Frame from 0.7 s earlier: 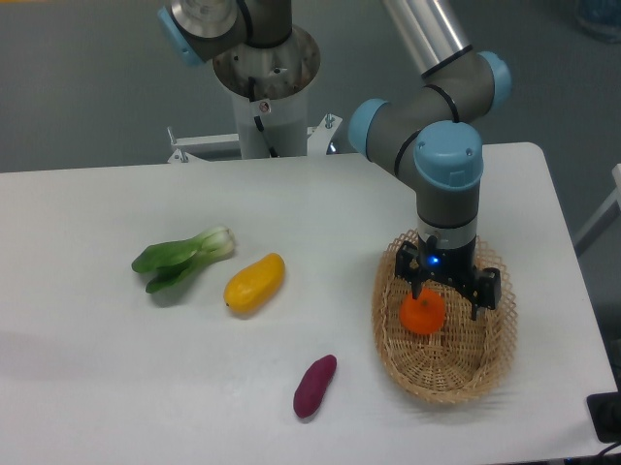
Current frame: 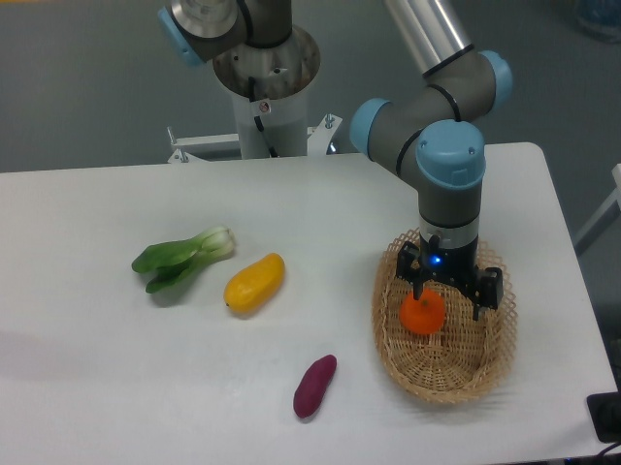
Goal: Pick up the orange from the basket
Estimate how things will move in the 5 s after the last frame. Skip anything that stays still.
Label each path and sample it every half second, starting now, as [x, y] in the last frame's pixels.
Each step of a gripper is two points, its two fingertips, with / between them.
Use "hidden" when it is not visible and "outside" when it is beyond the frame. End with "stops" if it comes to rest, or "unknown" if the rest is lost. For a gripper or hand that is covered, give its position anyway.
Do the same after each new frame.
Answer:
orange: [422, 312] [422, 312] [422, 312] [422, 312] [422, 312] [422, 312] [422, 312] [422, 311] [431, 312] [455, 317] [449, 301]
gripper: [475, 314]/[420, 296] [472, 319]/[418, 298] [472, 313]/[429, 282] [447, 308]/[405, 279] [442, 313]/[399, 285] [443, 317]/[399, 289] [444, 318]/[400, 291] [439, 319]/[403, 297] [443, 318]/[414, 301] [479, 323]/[441, 309] [475, 307]/[430, 292]

